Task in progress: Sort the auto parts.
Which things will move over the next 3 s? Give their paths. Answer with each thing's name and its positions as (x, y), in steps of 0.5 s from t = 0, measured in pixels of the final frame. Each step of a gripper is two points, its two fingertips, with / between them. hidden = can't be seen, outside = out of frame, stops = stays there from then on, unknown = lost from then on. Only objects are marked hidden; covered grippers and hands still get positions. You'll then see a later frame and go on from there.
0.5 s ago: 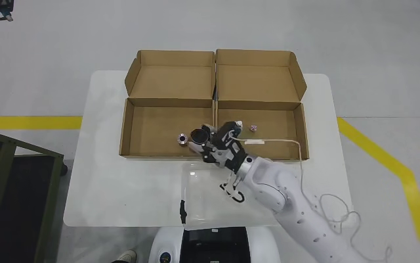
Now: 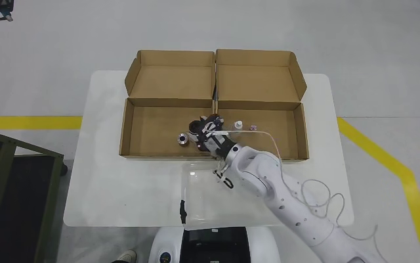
black cylindrical sleeve: (196, 129) (198, 132) (199, 136) stops
robot's right gripper: (186, 133)/(200, 120) (188, 134)/(201, 122) (188, 136)/(200, 124) (183, 139)/(203, 119) (176, 143)/(205, 109) (209, 137)/(245, 105) (257, 128)/(297, 105)

